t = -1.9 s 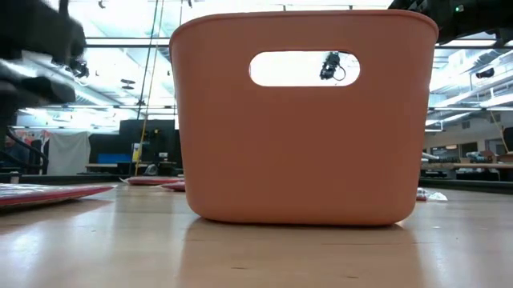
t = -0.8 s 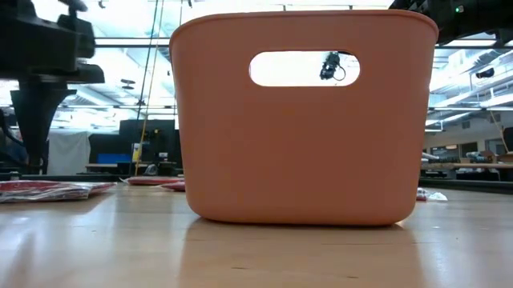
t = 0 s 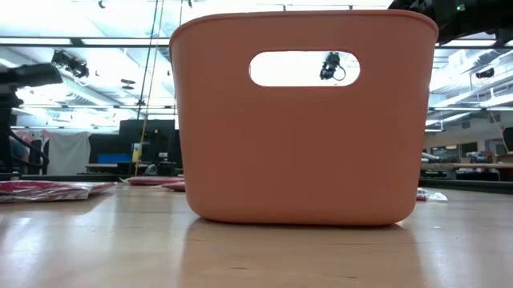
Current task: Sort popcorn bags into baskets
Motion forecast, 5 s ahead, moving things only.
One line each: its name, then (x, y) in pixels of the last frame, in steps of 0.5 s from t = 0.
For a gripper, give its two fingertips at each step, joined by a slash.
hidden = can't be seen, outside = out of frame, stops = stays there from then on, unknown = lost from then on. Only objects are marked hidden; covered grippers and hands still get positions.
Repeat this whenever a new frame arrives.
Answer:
red popcorn bag: (43, 190) (48, 175) (53, 160) (77, 130) (128, 80) (192, 53) (277, 61) hidden hidden hidden hidden
robot's left gripper: (5, 173)/outside (25, 186)/outside (30, 192)/(22, 196) (46, 113)/(40, 115) (106, 47)/(102, 49) (207, 22)/(204, 24) (259, 30)/(255, 33) (278, 60)/(261, 72) (232, 62)/(215, 69) (181, 112)/(170, 118) (162, 159)/(155, 165)

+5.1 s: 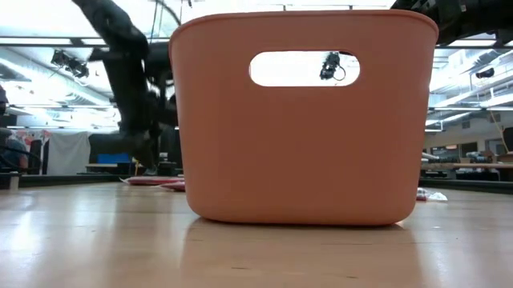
red popcorn bag: (157, 181) (157, 181) (157, 181) (157, 181) (162, 179) (177, 165) (204, 134) (261, 78) (279, 51) (277, 43) (290, 48)
robot's left gripper: (158, 163)/(153, 169) (152, 164)/(148, 177) (151, 169)/(149, 178) (143, 174)/(141, 184) (141, 180)/(141, 180) (165, 149)/(165, 149) (186, 119)/(186, 119) (214, 69)/(214, 69) (224, 48)/(224, 48) (221, 45)/(219, 45) (192, 41)/(192, 40)
robot's right gripper: (341, 45)/(338, 49) (341, 44)/(338, 49) (342, 43)/(339, 47) (343, 41)/(341, 46) (343, 41)/(341, 46) (338, 54)/(338, 57) (287, 49)/(290, 50) (280, 49)/(285, 45) (282, 53)/(284, 49) (284, 43)/(284, 43) (307, 27)/(306, 28)

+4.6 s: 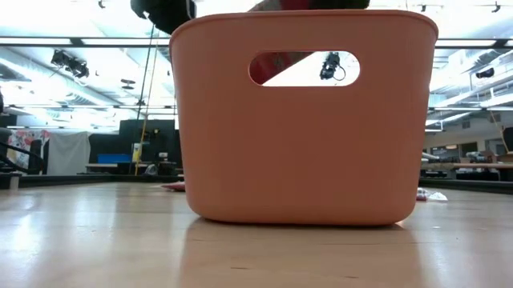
red popcorn bag: (277, 42) (294, 50) (311, 58) (316, 94) hidden hidden hidden hidden hidden hidden hidden
red popcorn bag: (191, 186) (191, 186) (191, 186) (191, 186) (191, 186) (191, 186) (192, 186) (194, 175) (192, 138) (227, 86) (243, 48)
robot's left gripper: (212, 50)/(210, 50) (189, 34)/(189, 32) (181, 44)/(179, 43) (181, 80)/(174, 80) (173, 157)/(161, 168) (167, 178)/(158, 191) (167, 182)/(161, 190) (166, 174)/(165, 174) (173, 120)/(173, 120) (198, 54)/(198, 54) (211, 11)/(211, 11)
robot's right gripper: (286, 36)/(286, 36) (309, 34)/(309, 35) (319, 71)/(320, 70) (321, 91)/(321, 92) outside outside outside outside (286, 9)/(291, 12) (275, 27)/(279, 26) (261, 24)/(266, 23)

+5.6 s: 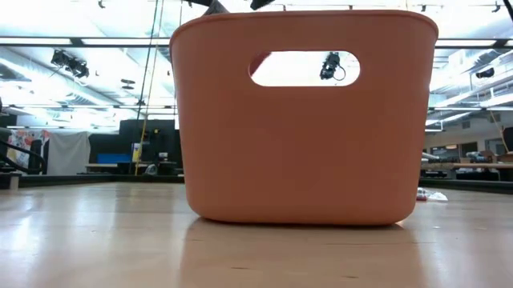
red popcorn bag: (233, 37) (232, 30) (242, 35) (252, 40) (275, 52) (299, 64) (317, 82) (332, 103) hidden hidden hidden
robot's left gripper: (214, 2)/(214, 2) outside outside outside outside outside (200, 23)/(183, 8) (204, 51)/(187, 39) (207, 49)/(191, 35) (210, 45)/(195, 30) (214, 43)/(199, 29)
robot's right gripper: (242, 2)/(251, 11) (223, 9)/(234, 19) (223, 32)/(230, 37) (236, 39)/(237, 40) (278, 29)/(276, 28) (320, 73)/(312, 70) (308, 95)/(301, 92) (348, 106)/(322, 98) (400, 79)/(371, 76) (437, 118)/(418, 112) (428, 168)/(425, 167)

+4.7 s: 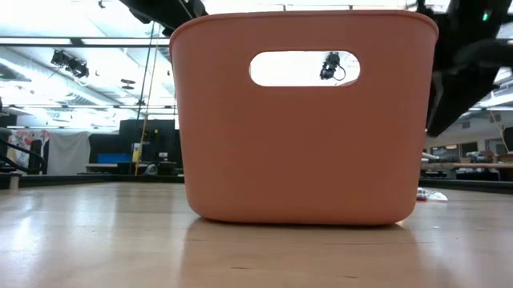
orange plastic basket: (303, 118) (303, 118) (303, 118) (302, 117) (298, 116) (293, 115) (282, 113) (272, 112) (265, 111) stops
red popcorn bag: (412, 194) (412, 194) (412, 194) (410, 195) (404, 195) (396, 195) (379, 193) hidden hidden hidden hidden
robot's left gripper: (210, 45)/(195, 31) (215, 42)/(201, 28) (216, 43)/(201, 29) (210, 49)/(195, 35) (208, 51)/(194, 37) (209, 51)/(194, 37) (212, 47)/(198, 33) (211, 47)/(196, 34) (208, 51)/(193, 38) (204, 55)/(189, 41) (199, 60)/(185, 45)
robot's right gripper: (431, 136)/(419, 131) (425, 182)/(425, 184) (407, 179)/(414, 190) (400, 178)/(406, 194) (404, 170)/(408, 188) (402, 183)/(409, 198) (375, 181)/(382, 194) (361, 193)/(361, 194) (352, 162)/(352, 163) (358, 133)/(358, 135) (394, 174)/(384, 169)

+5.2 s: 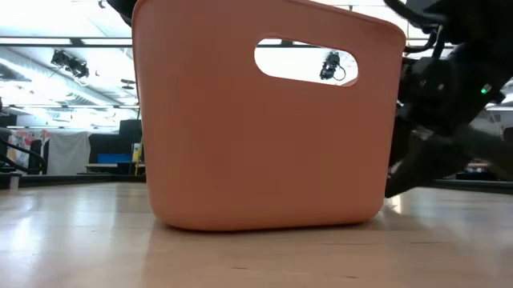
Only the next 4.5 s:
red popcorn bag: hidden hidden hidden hidden hidden (319, 91) (316, 77) (271, 53) (254, 46) (279, 66)
robot's left gripper: (199, 60)/(185, 45) (199, 60)/(185, 45) (198, 60)/(185, 46) (216, 48)/(205, 35) (281, 68)/(282, 56) (288, 71)/(299, 63) (287, 65)/(296, 55) (244, 28)/(244, 9) (213, 26)/(213, 10) (191, 39)/(187, 26)
robot's right gripper: (387, 197)/(372, 182) (366, 202)/(354, 182) (362, 196)/(361, 195) (355, 108)/(355, 108) (343, 107)/(343, 107) (317, 75)/(317, 75) (311, 55)/(311, 55) outside outside outside

